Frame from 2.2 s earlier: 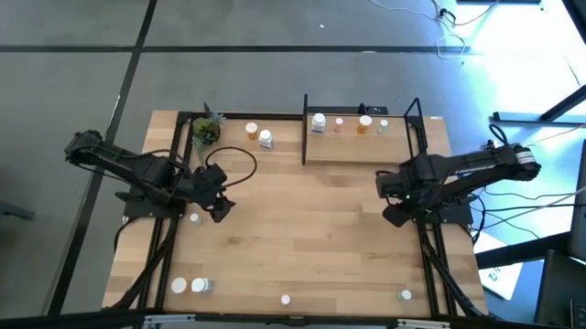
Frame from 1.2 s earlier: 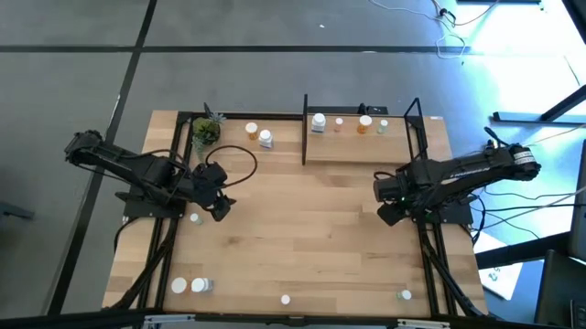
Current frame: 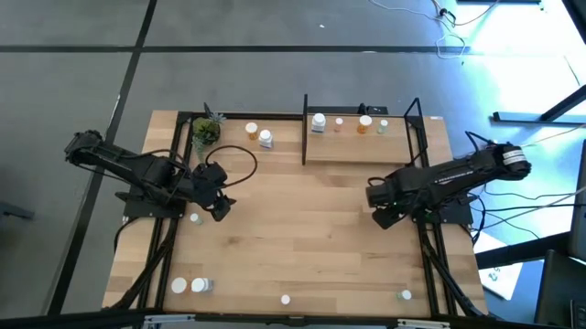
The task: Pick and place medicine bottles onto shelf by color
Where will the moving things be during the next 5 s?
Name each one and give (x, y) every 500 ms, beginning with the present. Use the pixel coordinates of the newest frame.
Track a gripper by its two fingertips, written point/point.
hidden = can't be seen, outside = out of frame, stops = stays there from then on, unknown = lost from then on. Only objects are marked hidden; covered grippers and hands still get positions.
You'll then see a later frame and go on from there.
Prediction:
small pink bottle with white cap: (401, 218) (401, 218) (401, 218) (398, 216) (384, 206) hidden hidden hidden hidden hidden hidden
robot's left gripper: (228, 187)/(236, 201) (228, 187)/(236, 201) (228, 187)/(236, 201) (228, 186)/(236, 201) (228, 186)/(237, 200) (232, 180)/(241, 194) (239, 162)/(250, 177) (244, 152)/(255, 166) stops
robot's right gripper: (396, 220)/(404, 214) (395, 221)/(403, 215) (395, 220)/(400, 216) (392, 221)/(398, 216) (371, 213)/(376, 209) (361, 184)/(365, 178) (355, 157)/(359, 151) (341, 143)/(344, 137) stops

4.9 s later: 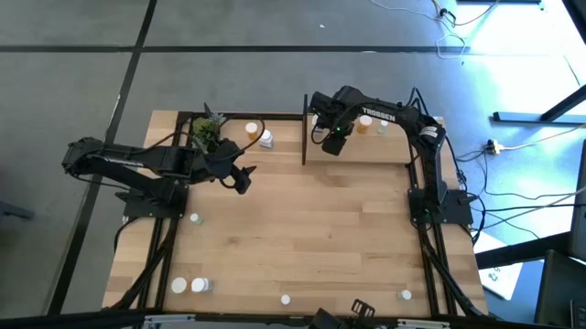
robot's right gripper: (340, 143)/(343, 138) (338, 143)/(341, 137) (338, 141)/(341, 136) (338, 141)/(341, 136) (337, 142)/(341, 134) (332, 134)/(337, 125) (333, 123)/(338, 114) (336, 125)/(342, 115) (342, 144)/(345, 133) (346, 162)/(349, 150) (345, 187)/(349, 176)

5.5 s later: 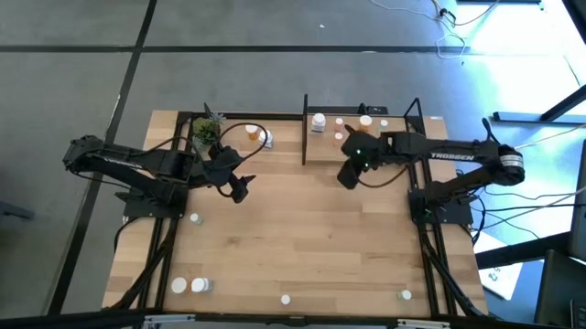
robot's left gripper: (246, 160)/(256, 176) (246, 160)/(256, 176) (246, 160)/(256, 176) (246, 160)/(256, 175) (246, 160)/(256, 175) (246, 160)/(256, 175) (246, 160)/(256, 175) (246, 159)/(255, 175) (238, 160)/(245, 179) (210, 187)/(219, 204) (215, 191)/(225, 207)
robot's right gripper: (341, 168)/(345, 163) (338, 162)/(339, 162) (339, 152)/(339, 152) (334, 149)/(334, 149) (335, 147)/(335, 147) (336, 146)/(336, 146) (339, 148)/(339, 148) (345, 157)/(345, 157) (346, 180)/(346, 180) (348, 191)/(347, 191) (347, 189)/(347, 188)

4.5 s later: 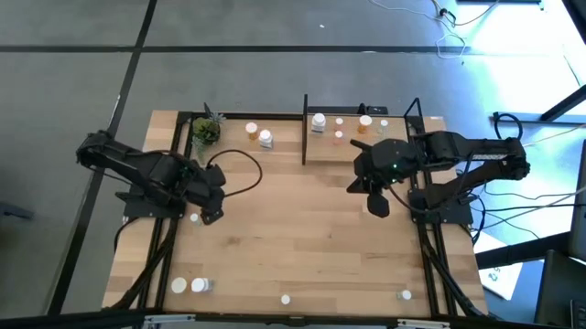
robot's left gripper: (210, 187)/(219, 204) (215, 191)/(225, 207) (216, 194)/(225, 210) (218, 190)/(227, 206) (222, 184)/(227, 203) (224, 177)/(230, 196) (230, 161)/(235, 180) (248, 132)/(250, 149) (249, 132)/(252, 147) (247, 122)/(250, 135) (251, 122)/(254, 135)
robot's right gripper: (348, 191)/(347, 191) (347, 189)/(347, 188) (347, 191)/(347, 183) (345, 188)/(346, 172) (345, 186)/(346, 170) (345, 186)/(346, 170) (345, 186)/(346, 170) (345, 186)/(346, 170) (344, 185)/(343, 169) (340, 164)/(344, 148) (341, 160)/(346, 144)

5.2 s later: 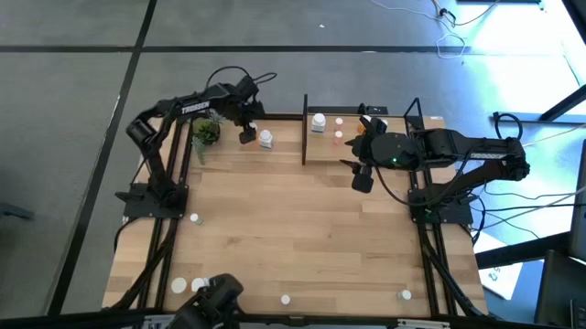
robot's left gripper: (251, 123)/(255, 137) (250, 121)/(254, 134) (250, 125)/(253, 138) (250, 125)/(253, 138) (248, 123)/(251, 137) (251, 126)/(253, 139) (249, 130)/(250, 139) (241, 130)/(244, 139) (242, 142)/(246, 151) (260, 183)/(263, 193) (283, 193)/(284, 204)
robot's right gripper: (341, 160)/(346, 144) (341, 160)/(346, 144) (341, 160)/(346, 144) (341, 160)/(346, 144) (340, 160)/(346, 144) (340, 160)/(346, 144) (340, 160)/(346, 144) (341, 161)/(346, 145) (339, 160)/(345, 145) (341, 169)/(345, 152) (342, 183)/(343, 166)

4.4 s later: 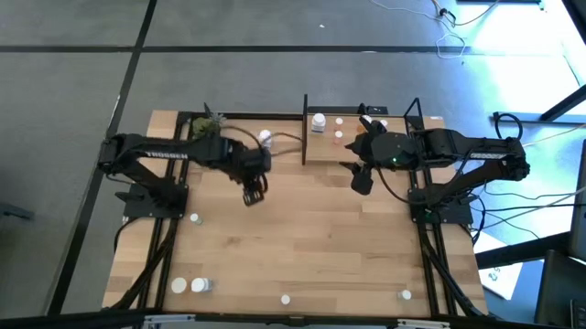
robot's left gripper: (257, 178)/(260, 188) (282, 193)/(284, 204) (283, 192)/(283, 202) (283, 192)/(283, 202) (283, 195)/(283, 205) (283, 194)/(283, 205) (277, 194)/(278, 204) (274, 193)/(275, 203) (275, 194)/(276, 205) (274, 191)/(277, 206) (273, 186)/(276, 207)
robot's right gripper: (340, 165)/(345, 149) (342, 183)/(343, 166) stops

